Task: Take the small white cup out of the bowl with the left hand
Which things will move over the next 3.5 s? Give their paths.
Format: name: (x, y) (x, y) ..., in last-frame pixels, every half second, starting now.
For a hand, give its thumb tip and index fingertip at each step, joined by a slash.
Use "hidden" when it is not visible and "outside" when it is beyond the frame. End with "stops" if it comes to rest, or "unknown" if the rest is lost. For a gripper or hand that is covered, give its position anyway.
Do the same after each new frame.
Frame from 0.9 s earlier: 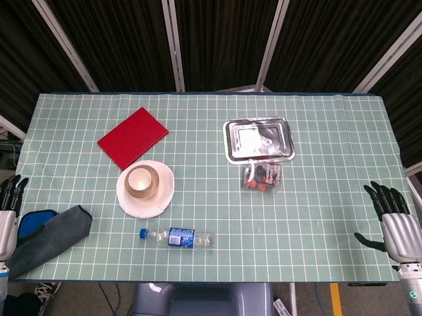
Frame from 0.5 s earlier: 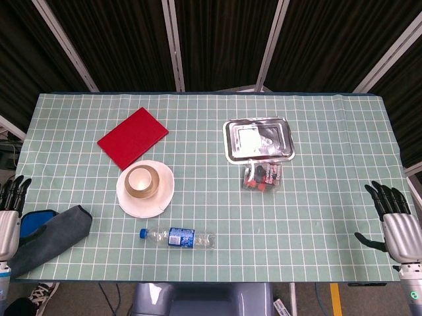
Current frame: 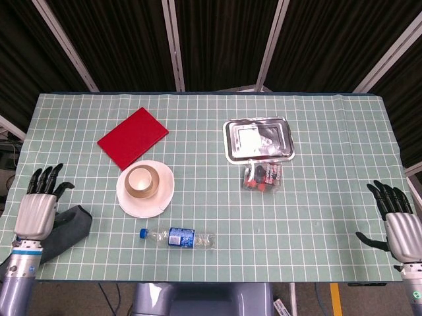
small white cup: (140, 180) (140, 180) (140, 179) (140, 178) (110, 171) (89, 173) (88, 178) (88, 178)
left hand: (72, 219)/(74, 187) (111, 195)/(112, 179) (130, 191)/(130, 181) (132, 189)/(133, 183) (105, 183)/(106, 178) (85, 185)/(86, 181) (83, 192)/(84, 174) (82, 195)/(82, 163)
right hand: (357, 233)/(367, 185) (359, 232)/(371, 184) (361, 231)/(375, 182) stops

